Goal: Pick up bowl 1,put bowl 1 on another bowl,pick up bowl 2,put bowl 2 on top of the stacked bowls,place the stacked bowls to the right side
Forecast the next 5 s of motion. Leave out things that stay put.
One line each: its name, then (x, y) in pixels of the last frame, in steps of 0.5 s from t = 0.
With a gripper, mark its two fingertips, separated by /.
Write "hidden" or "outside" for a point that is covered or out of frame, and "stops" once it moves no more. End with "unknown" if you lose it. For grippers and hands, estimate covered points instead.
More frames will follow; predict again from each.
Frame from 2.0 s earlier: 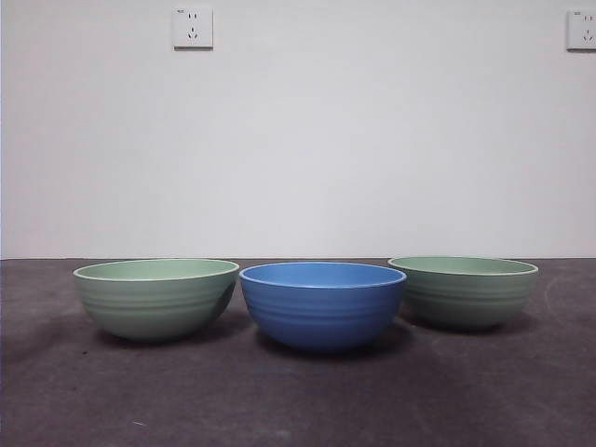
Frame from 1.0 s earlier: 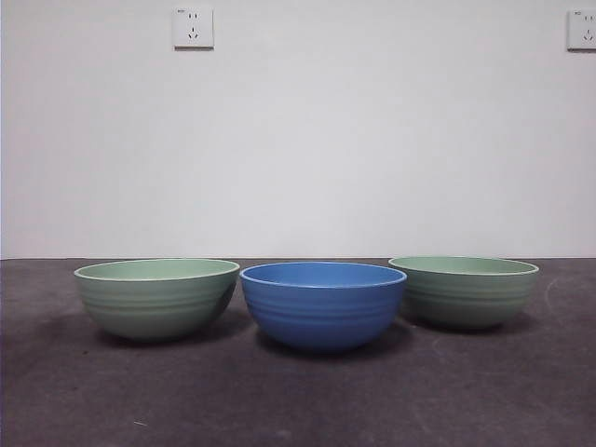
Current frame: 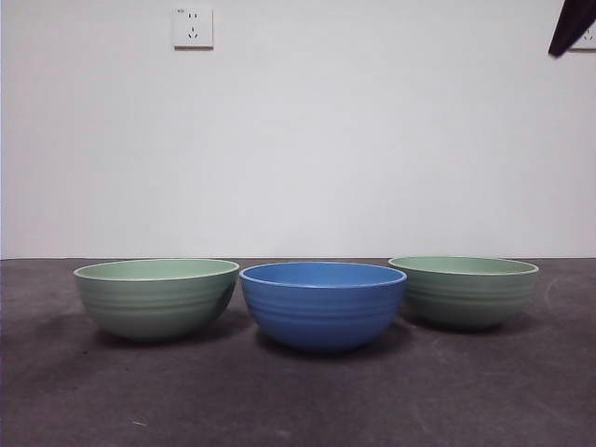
green bowl: (464, 292) (464, 292) (464, 292) (463, 292) (464, 235) (376, 189) (333, 250) (324, 282) stops
left gripper: outside outside outside outside outside outside outside outside (0, 172)/(61, 151) (28, 302)/(113, 287) (65, 292)/(98, 288)
right gripper: (552, 56)/(594, 91) (503, 165)/(594, 197) (491, 237)/(572, 262) (511, 271)/(539, 277) (517, 224)/(535, 228) (431, 174)/(450, 179) (385, 230)/(407, 232) (363, 256)/(401, 259) (400, 120)/(437, 129) outside outside

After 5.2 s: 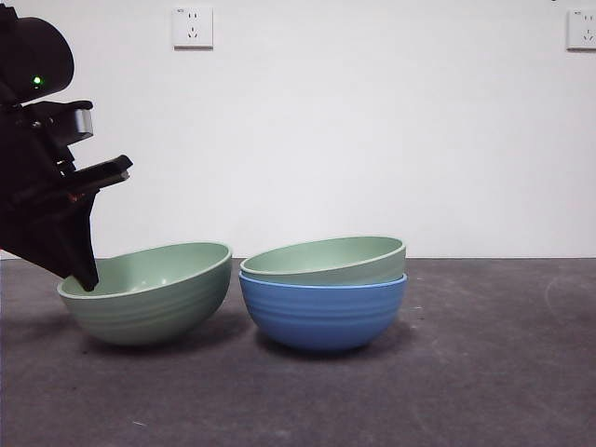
green bowl: (324, 282) (324, 282) (324, 283) (324, 288) (323, 288) (323, 288) (320, 288) (360, 253) (415, 247) (464, 268) (468, 271)
green bowl: (146, 293) (232, 165) (317, 203) (323, 265) (322, 266) (323, 266) (320, 265) (361, 231) (415, 228) (464, 250) (468, 255)
blue bowl: (323, 306) (323, 306) (323, 306) (323, 306) (323, 306) (323, 306) (319, 308) (360, 273) (415, 266) (464, 285) (468, 287)
left gripper: (78, 288)/(92, 289) (159, 153)/(172, 156) (245, 191)/(261, 194) (247, 242)/(275, 240) (199, 129)/(245, 110) outside outside outside outside outside outside
right gripper: outside (508, 0)/(560, 4) (508, 0)/(571, 12) (508, 0)/(575, 14) (437, 73)/(507, 95) (373, 214)/(440, 244) (367, 274)/(410, 294) (409, 242)/(436, 251) (461, 238)/(488, 245) (507, 259)/(535, 267) (506, 251)/(545, 266)

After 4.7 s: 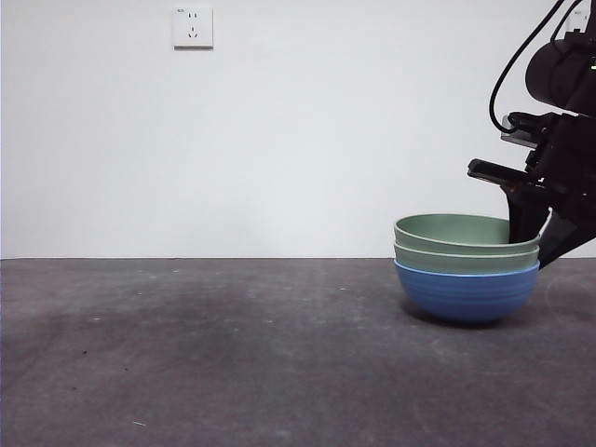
right gripper: (509, 260)/(537, 269) (505, 241)/(551, 260) (574, 64)/(594, 91) outside outside outside outside outside outside outside outside

